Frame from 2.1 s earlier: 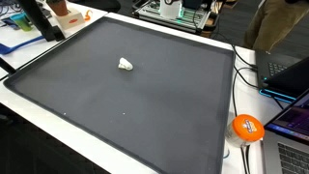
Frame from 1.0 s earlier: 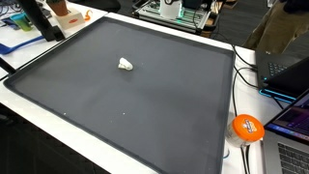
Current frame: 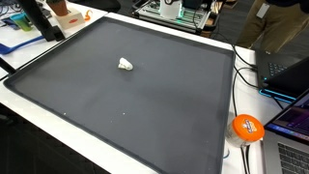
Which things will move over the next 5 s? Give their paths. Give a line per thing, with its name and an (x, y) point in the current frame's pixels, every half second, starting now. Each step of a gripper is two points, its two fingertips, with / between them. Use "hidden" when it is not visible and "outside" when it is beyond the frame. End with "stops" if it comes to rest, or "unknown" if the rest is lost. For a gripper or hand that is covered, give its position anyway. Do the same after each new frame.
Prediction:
gripper: outside outside outside outside outside outside outside outside/(146, 5) (126, 23)/(144, 34) (128, 30)/(144, 42) (129, 40)/(145, 52)

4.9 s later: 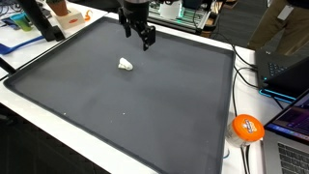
white putty lump: (126, 64) (126, 64) (126, 64) (126, 65) (126, 65) (126, 66) (126, 67) (127, 69) (128, 71) stops
gripper: (128, 37)/(145, 49) (126, 50)/(139, 64) (122, 58)/(133, 72) (121, 64)/(127, 72) (123, 66)/(125, 69) (123, 64)/(127, 68) (120, 55)/(130, 68) (120, 44)/(132, 57) (117, 34)/(130, 42) (115, 37)/(129, 46) (101, 26)/(116, 42)

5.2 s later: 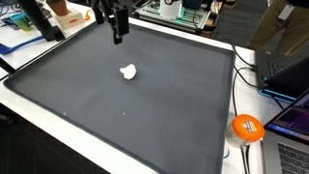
gripper: (100, 25)/(117, 43) (101, 38)/(120, 60) (98, 47)/(115, 70) (105, 47)/(122, 69) (115, 51)/(132, 72) (118, 57)/(134, 75) (122, 61)/(138, 79) (123, 63)/(139, 82) (123, 65)/(139, 83) (127, 63)/(141, 81) (125, 62)/(141, 81)

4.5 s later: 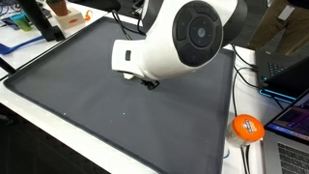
gripper: (127, 63)/(142, 81) (125, 62)/(140, 81) (121, 62)/(138, 78) (116, 61)/(134, 76) (114, 65)/(132, 78) (114, 64)/(131, 78) (109, 60)/(124, 74) (113, 58)/(125, 70) (112, 56)/(123, 68) (107, 59)/(118, 71) (112, 53)/(122, 64)

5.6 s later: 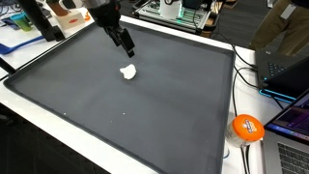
gripper: (119, 46)/(131, 56) (117, 52)/(129, 63) (120, 55)/(130, 66) (122, 52)/(132, 65) (115, 54)/(124, 67) (113, 55)/(121, 67) (116, 56)/(124, 68) (108, 52)/(115, 66) (110, 53)/(119, 66) (120, 56)/(131, 69) (122, 56)/(133, 68)

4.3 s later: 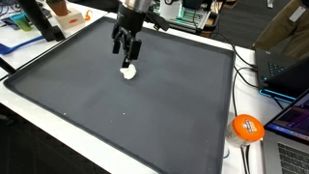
gripper: (116, 54)/(126, 68) (122, 56)/(133, 69) (123, 56)/(134, 68) (123, 55)/(134, 68) (123, 54)/(133, 67) (121, 51)/(130, 64) (130, 54)/(140, 67) stops

